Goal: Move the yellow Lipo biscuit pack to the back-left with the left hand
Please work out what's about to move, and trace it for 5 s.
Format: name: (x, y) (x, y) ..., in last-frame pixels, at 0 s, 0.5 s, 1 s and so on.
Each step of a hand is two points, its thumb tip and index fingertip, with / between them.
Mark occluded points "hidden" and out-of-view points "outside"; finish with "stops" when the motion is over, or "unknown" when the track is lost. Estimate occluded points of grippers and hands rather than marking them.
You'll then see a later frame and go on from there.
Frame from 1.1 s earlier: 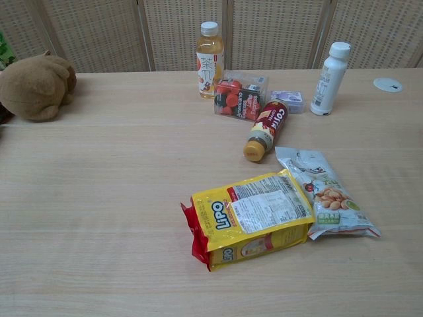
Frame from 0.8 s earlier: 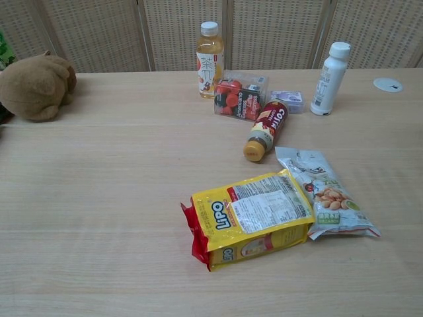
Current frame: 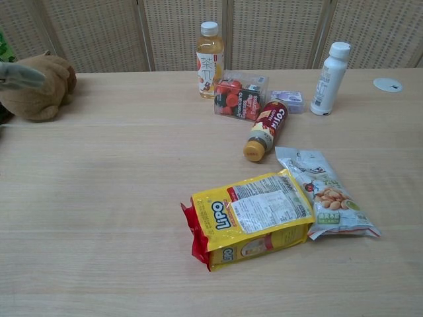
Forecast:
yellow Lipo biscuit pack: (249, 219) (249, 219) (249, 219) (249, 219) (249, 218) (245, 216) (239, 214) (239, 214) (232, 202) (197, 153) (143, 58)
left robot hand: (0, 174)/(44, 80) (93, 200)/(135, 120) (160, 221)/(190, 143) (205, 239)/(225, 157) (225, 248)/(238, 165) (221, 242)/(230, 162) (203, 221)/(210, 146) (222, 241)/(238, 164) (218, 229)/(236, 164) (183, 177)/(195, 120) (143, 124)/(149, 59)

